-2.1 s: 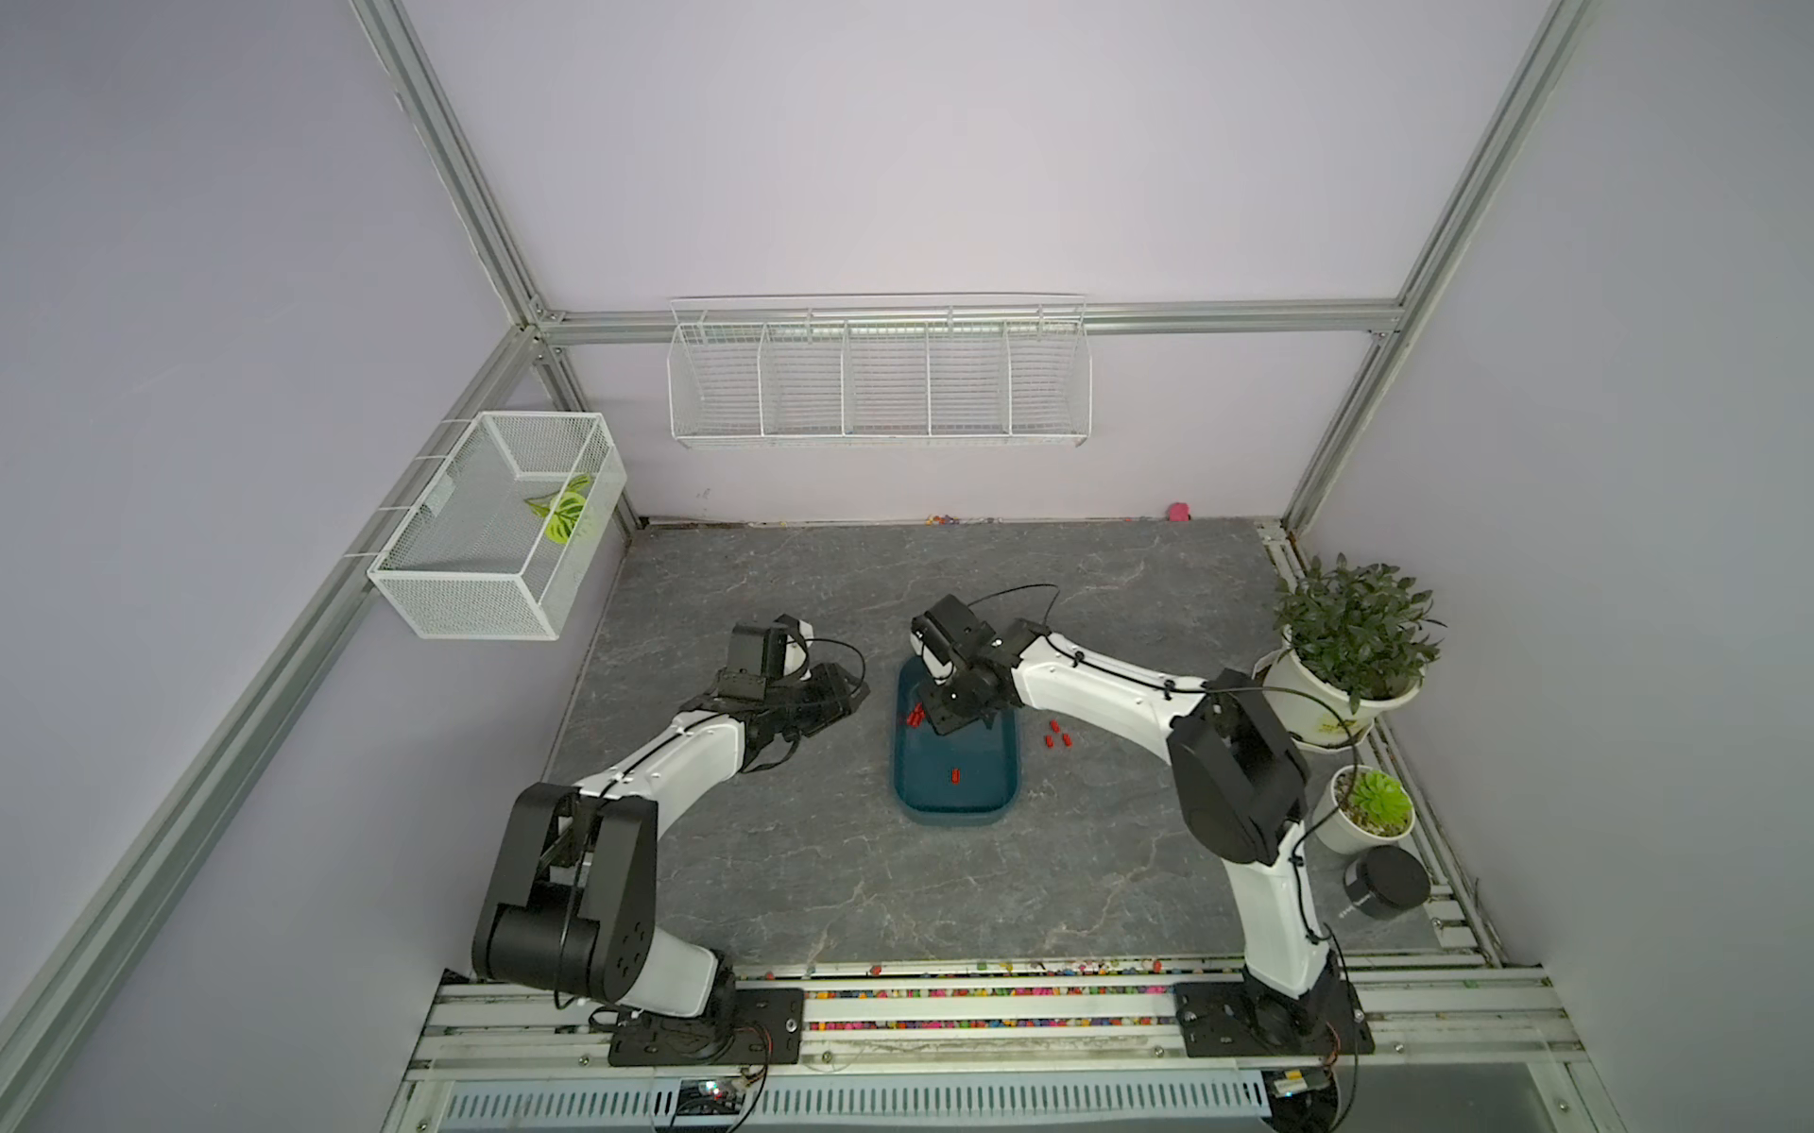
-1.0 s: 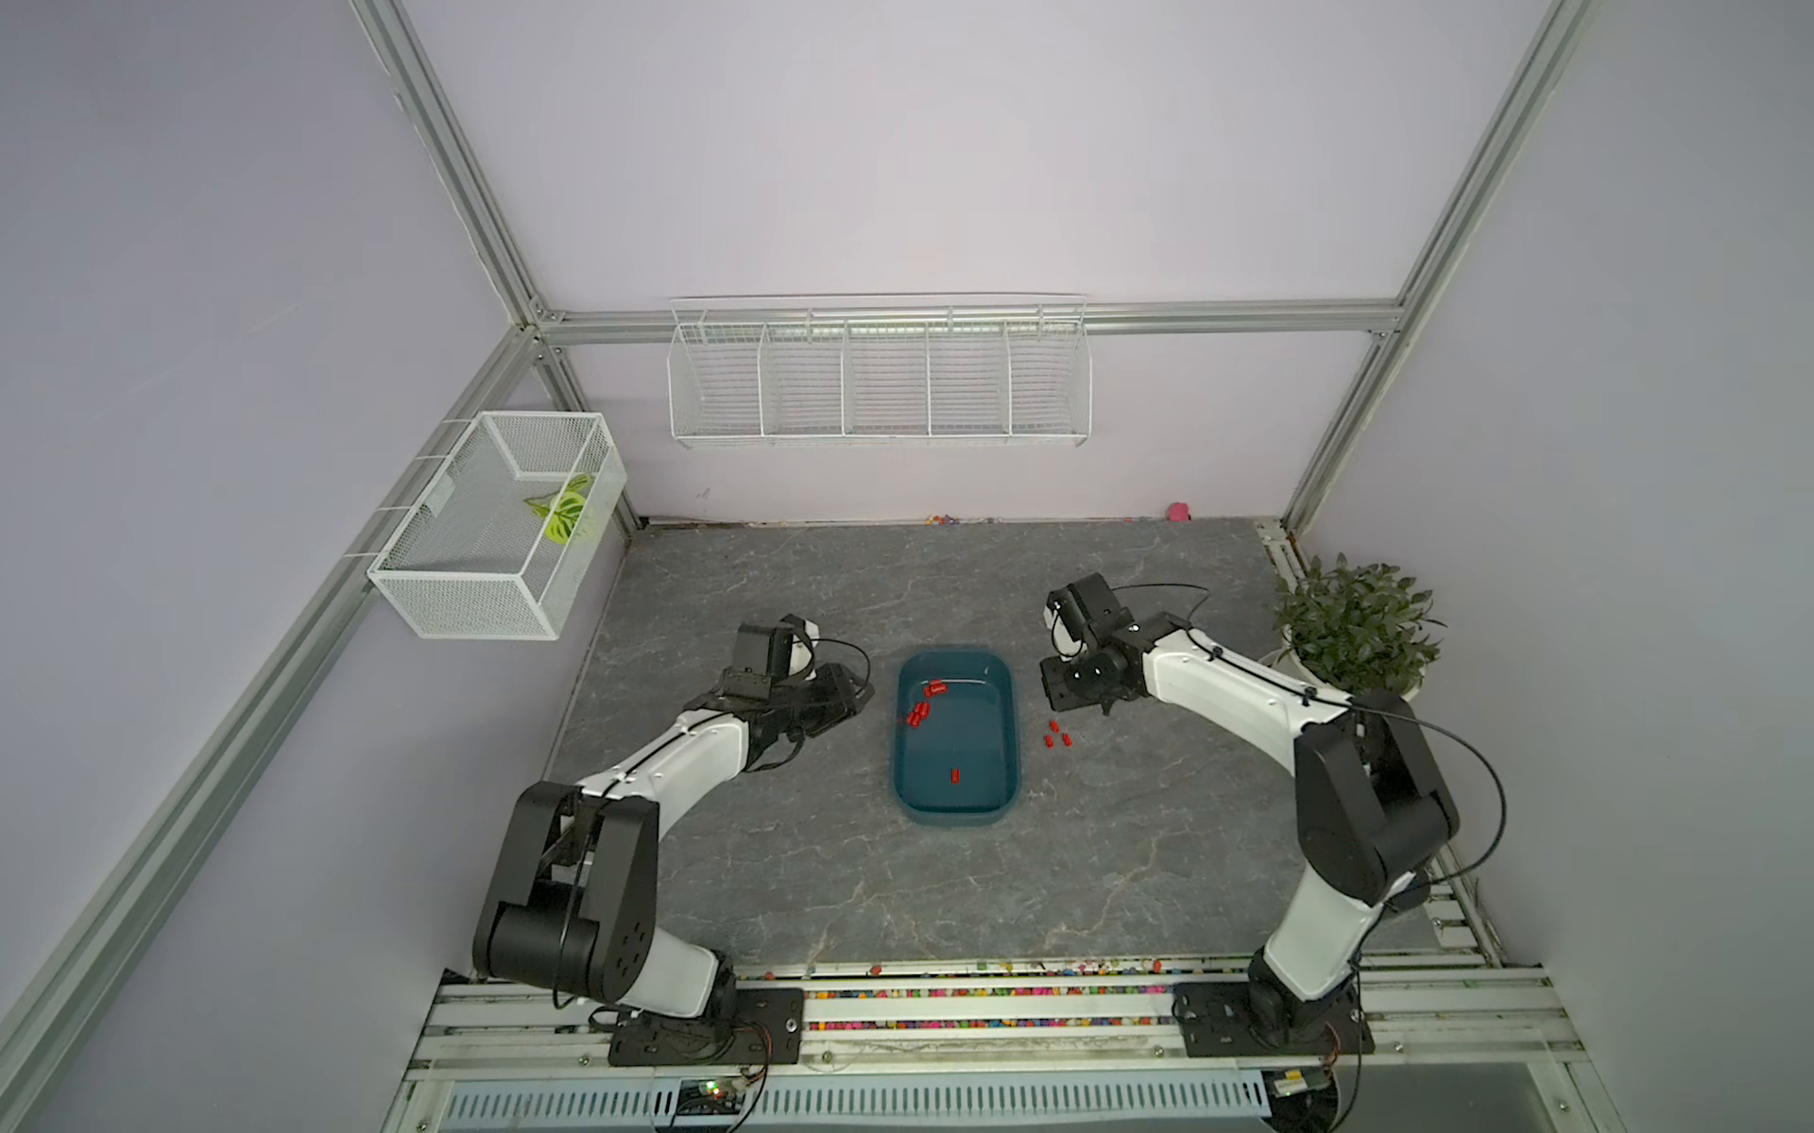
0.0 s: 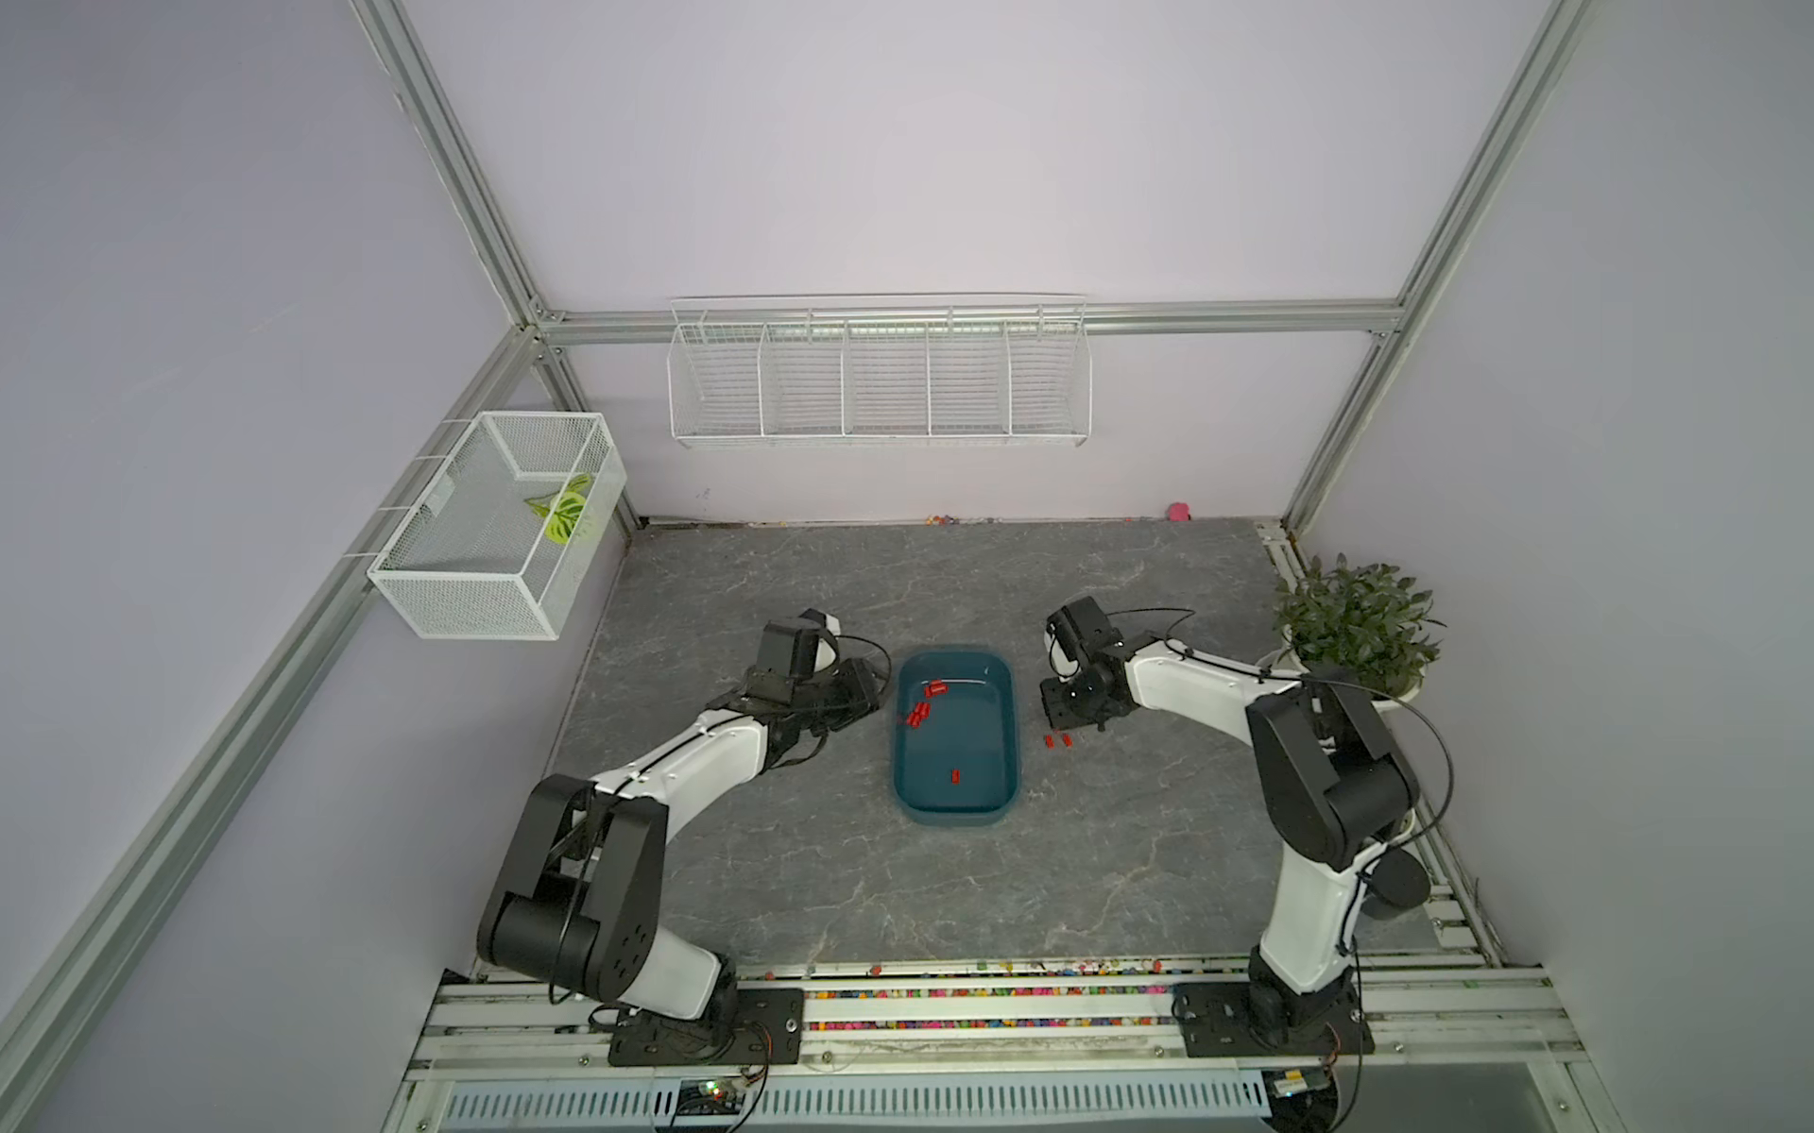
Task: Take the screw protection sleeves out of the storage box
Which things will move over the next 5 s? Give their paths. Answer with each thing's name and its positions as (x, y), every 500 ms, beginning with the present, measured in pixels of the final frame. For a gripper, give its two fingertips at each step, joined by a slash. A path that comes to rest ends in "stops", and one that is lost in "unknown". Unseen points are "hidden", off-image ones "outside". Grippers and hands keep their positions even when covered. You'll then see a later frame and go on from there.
right gripper: (1054, 714)/(1060, 722) (1036, 692)/(1045, 706) (987, 687)/(995, 699) (945, 696)/(955, 708) (918, 705)/(930, 717) (916, 701)/(926, 712) (917, 704)/(924, 713) (918, 705)/(924, 711) (918, 705)/(924, 711) (924, 703)/(930, 711) (955, 691)/(961, 700)

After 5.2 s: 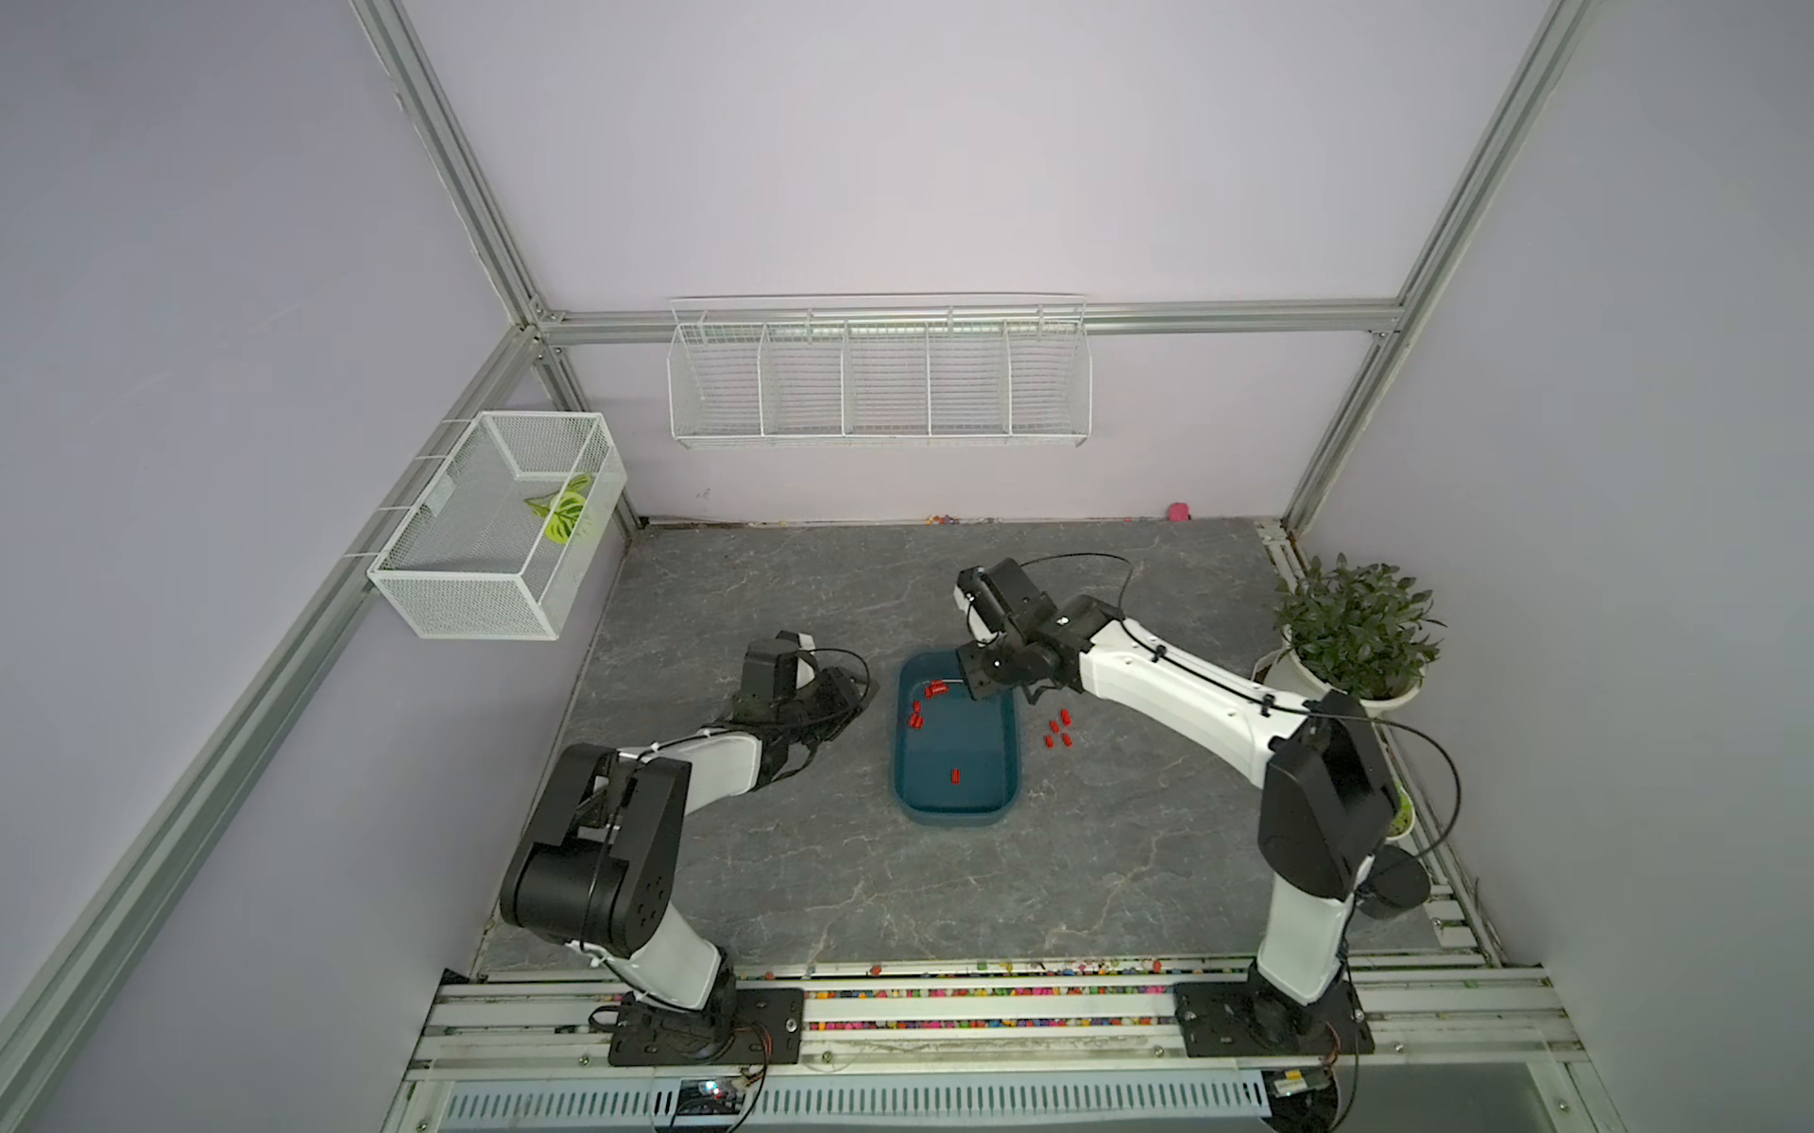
right gripper: (969, 685)/(975, 694) (1024, 697)/(1030, 706) (1033, 702)/(1039, 709) (1041, 707)/(1047, 713) (1043, 708)/(1049, 714) (1039, 706)/(1046, 716) (1035, 691)/(1044, 702) (999, 688)/(1007, 701) (958, 694)/(967, 708) (927, 717)/(935, 730) (914, 722)/(923, 733)

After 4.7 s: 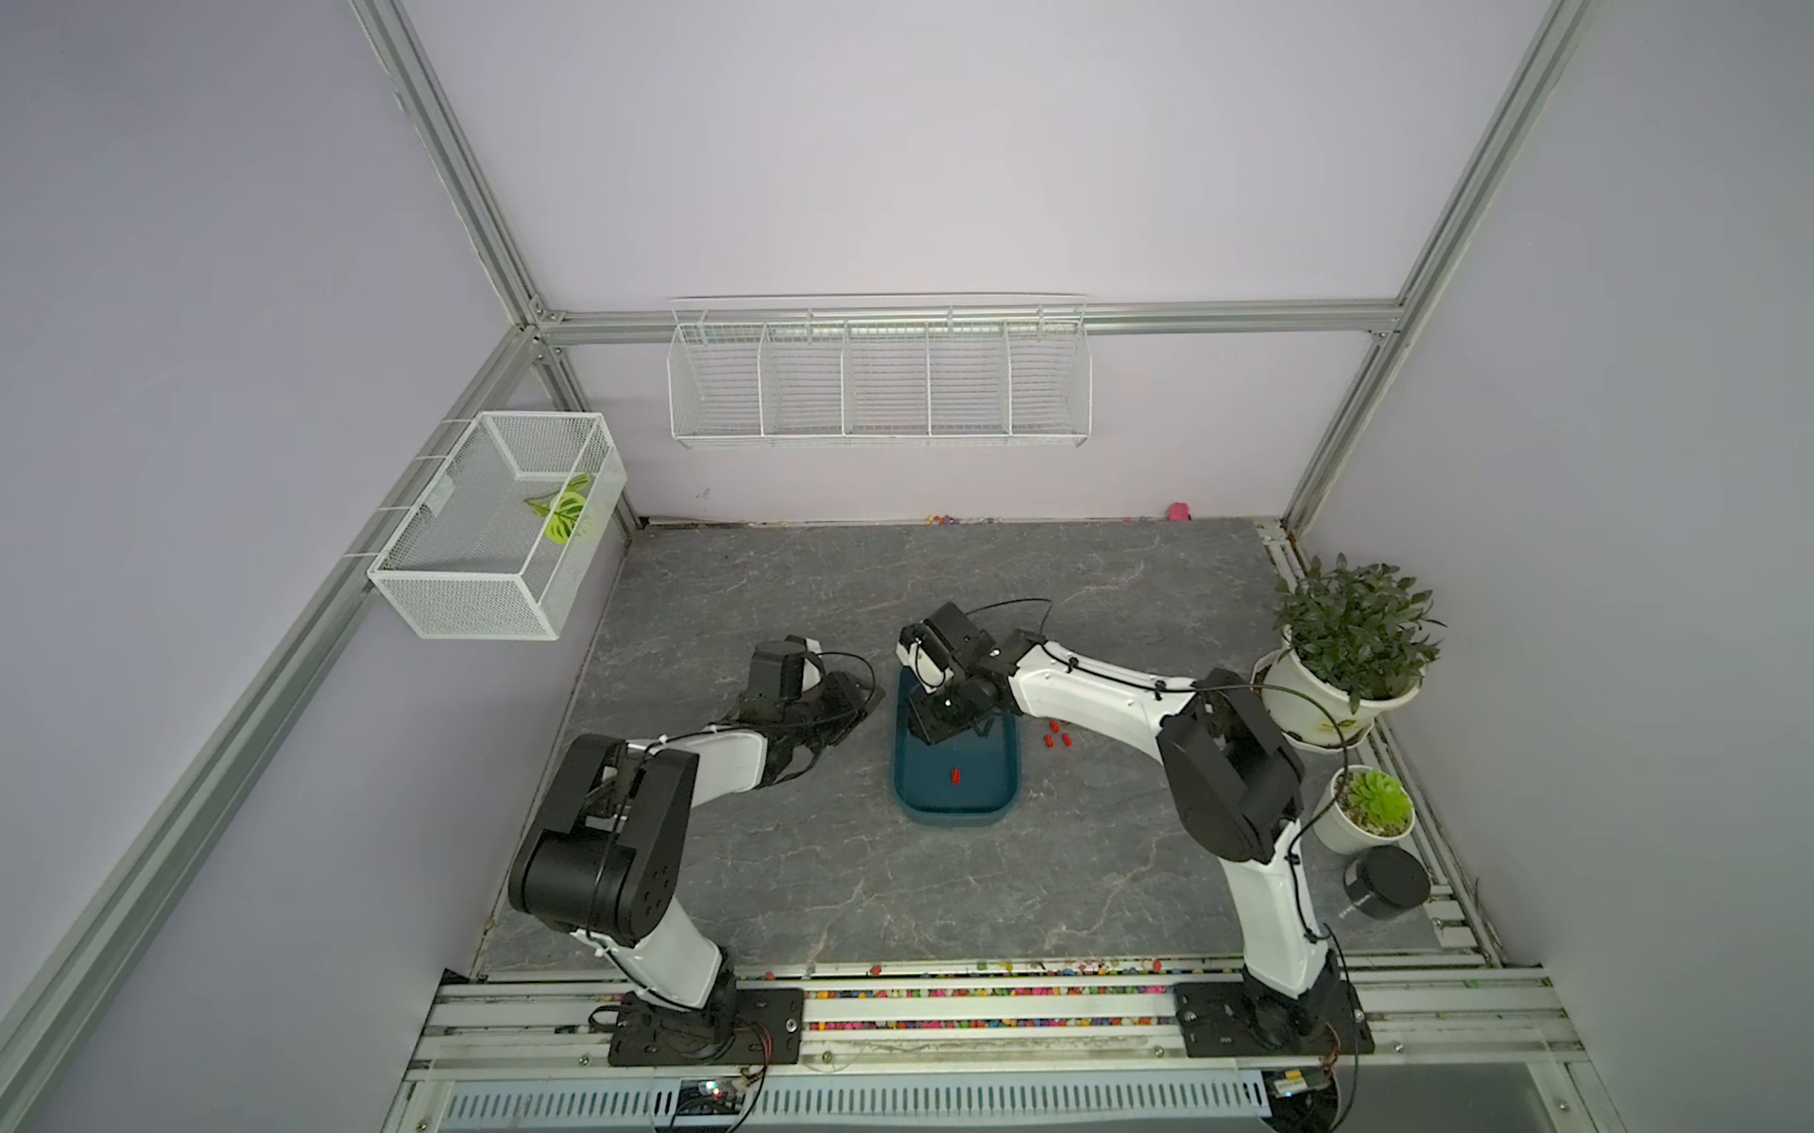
right gripper: (916, 725)/(924, 736) (913, 719)/(921, 731) (916, 719)/(921, 728) (916, 719)/(921, 726) (918, 718)/(924, 723) (925, 713)/(931, 719) (933, 708)/(938, 714) (962, 701)/(968, 708) (1015, 691)/(1020, 700) (1052, 702)/(1057, 711) (1057, 714)/(1063, 722)

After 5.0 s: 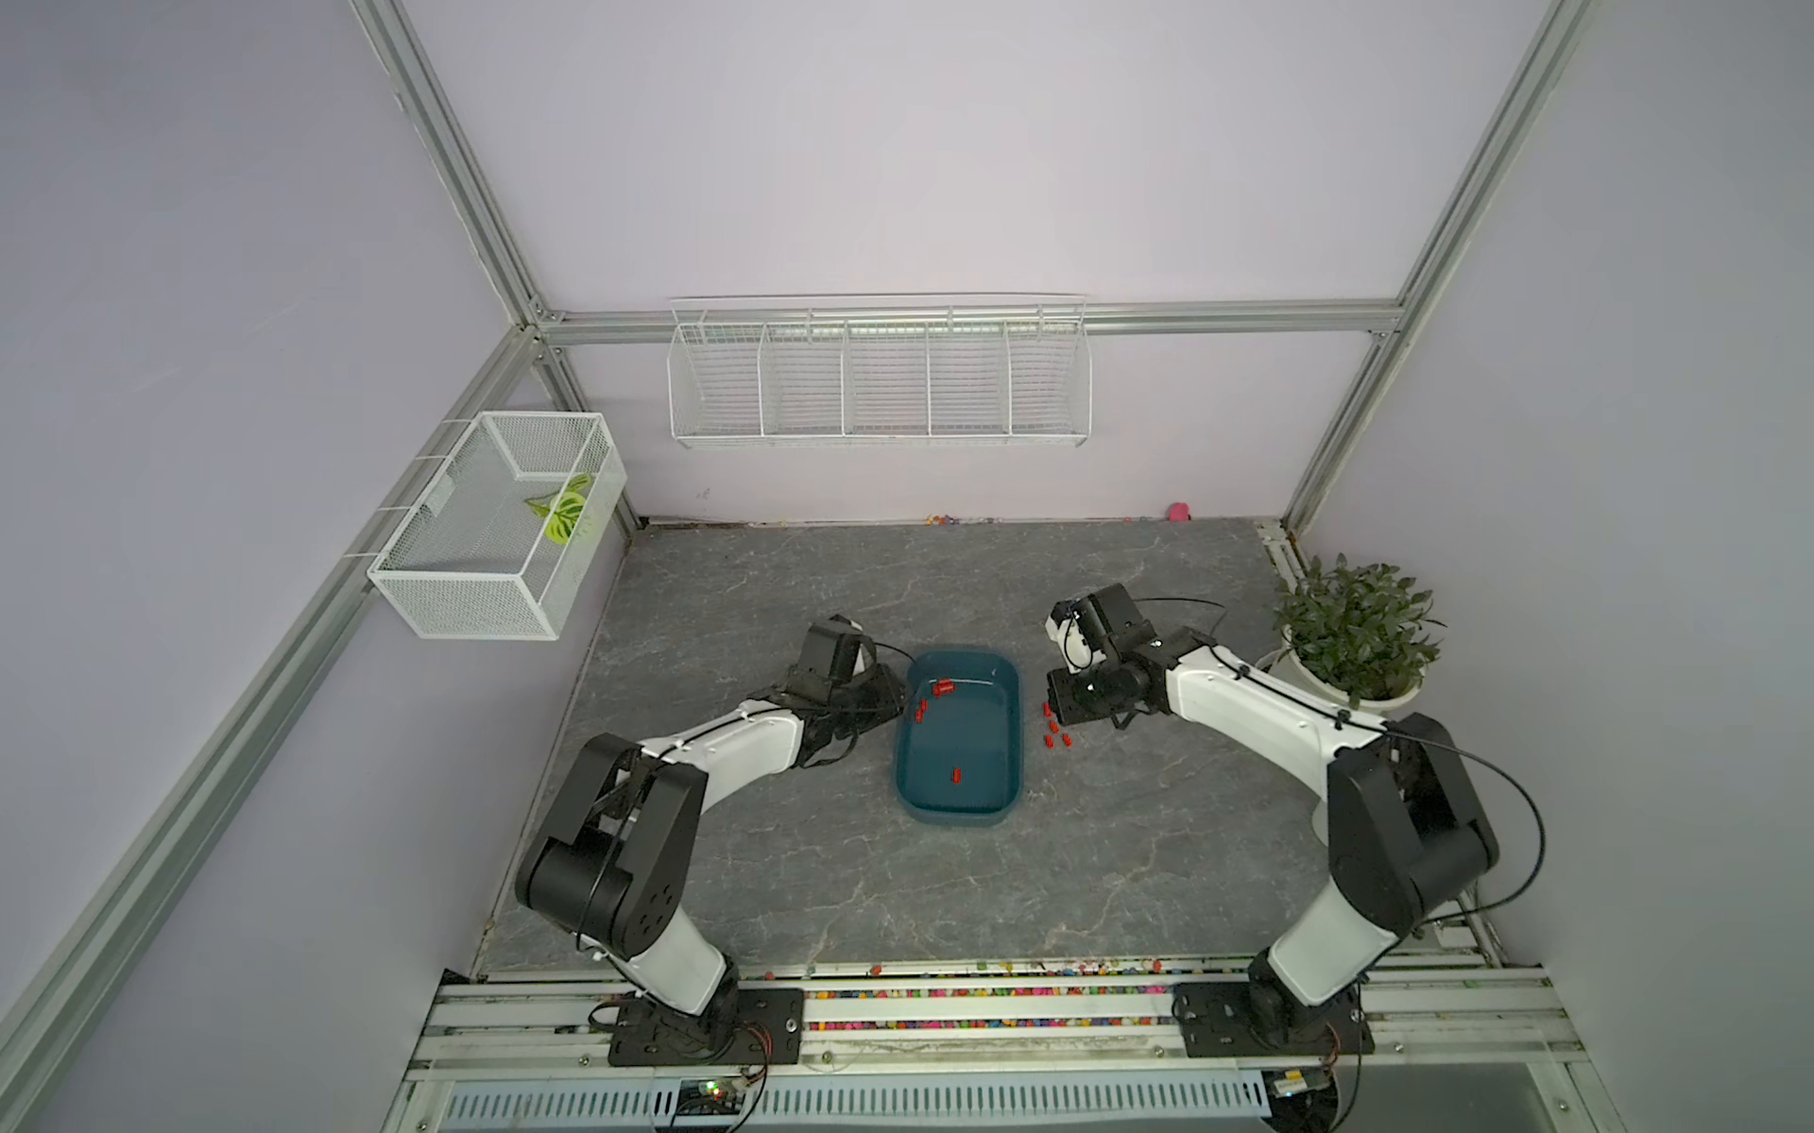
right gripper: (1057, 714)/(1063, 722) (1066, 725)/(1071, 731) (1066, 727)/(1071, 736) (1064, 708)/(1071, 719) (1055, 689)/(1063, 703) (1013, 691)/(1022, 705) (972, 693)/(980, 708) (950, 695)/(959, 708) (933, 696)/(942, 708) stops

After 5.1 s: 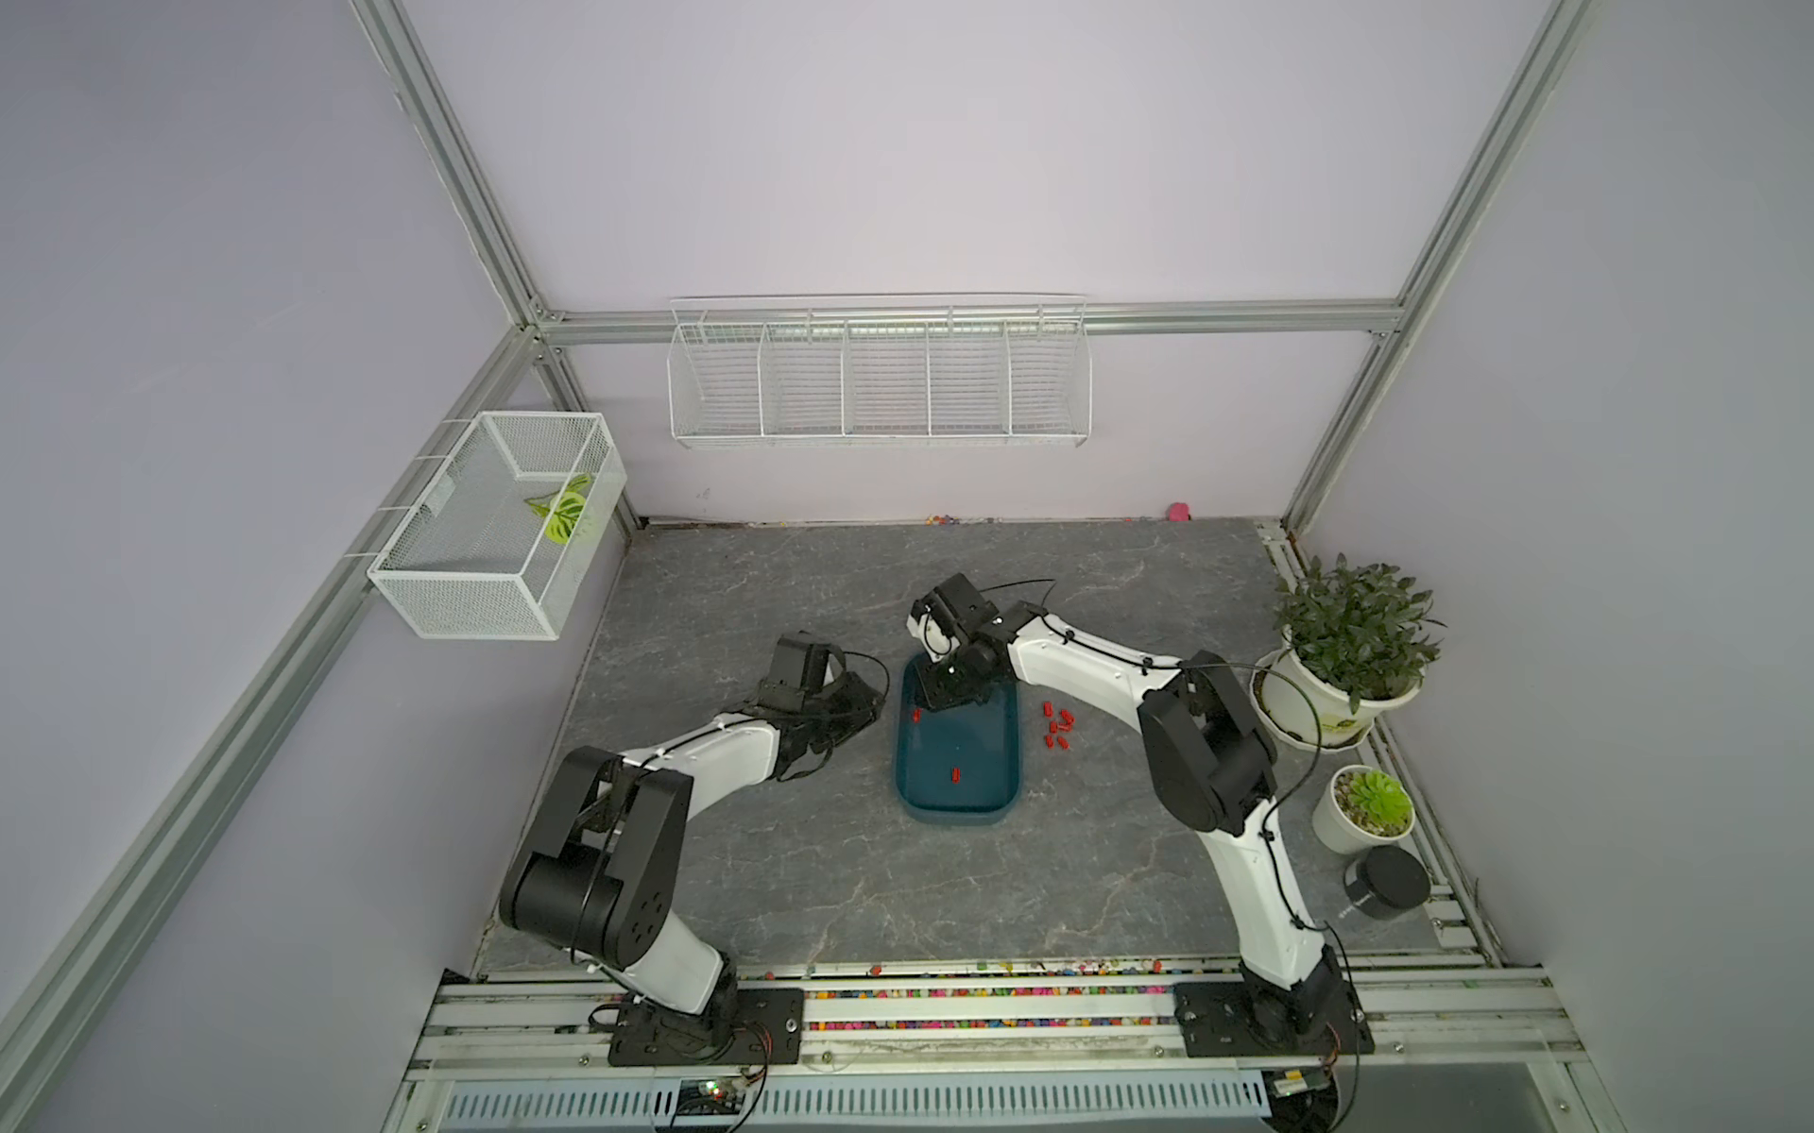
right gripper: (918, 697)/(927, 708) (918, 700)/(927, 711) (918, 700)/(924, 708) (919, 701)/(925, 709) (921, 702)/(926, 710) (931, 694)/(937, 702) (979, 692)/(985, 700) (1021, 702)/(1028, 711) (1047, 715)/(1054, 726) (1009, 712)/(1017, 723) (935, 708)/(943, 719)

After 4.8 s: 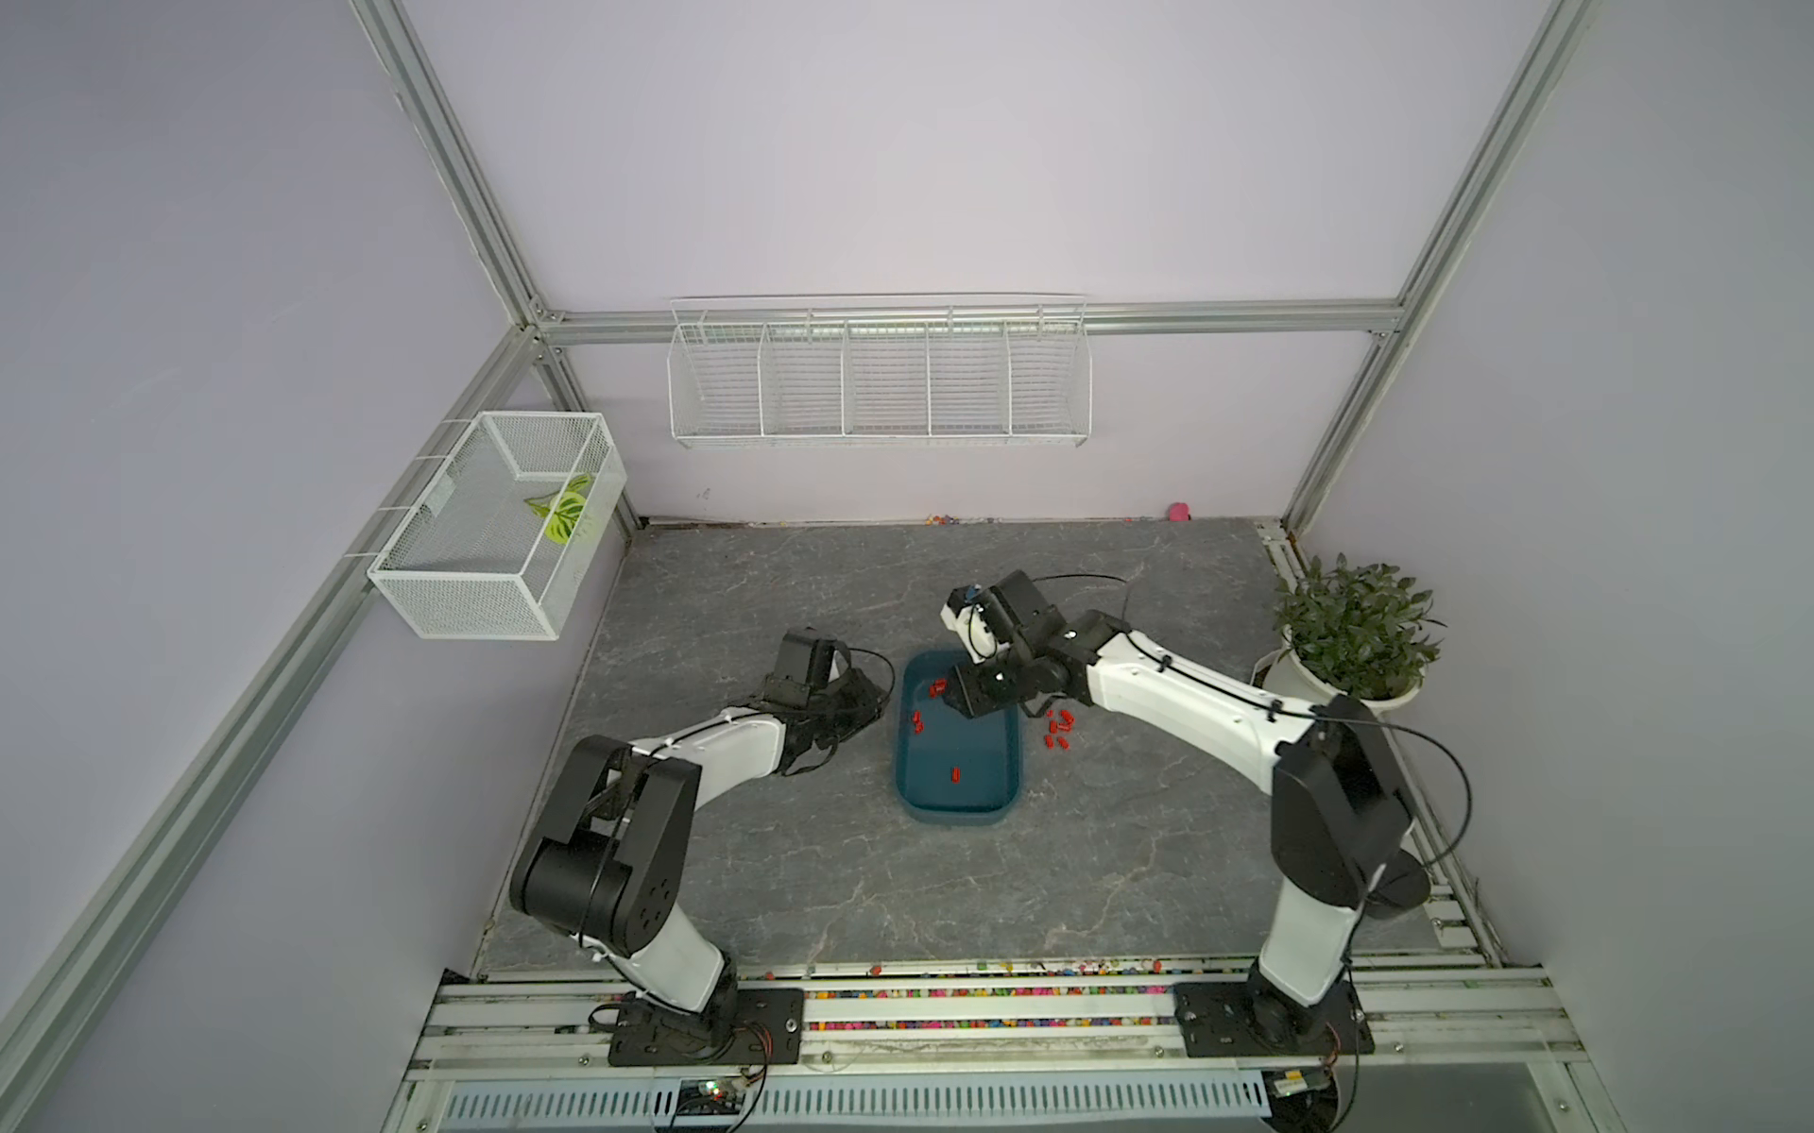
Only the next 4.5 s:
right gripper: (949, 700)/(958, 711) (918, 717)/(927, 728) (913, 720)/(921, 731) (915, 722)/(921, 731) (916, 722)/(921, 729) (916, 724)/(921, 729) (925, 720)/(931, 726) (971, 704)/(977, 711) (1035, 700)/(1041, 708) (1063, 726)/(1069, 732)

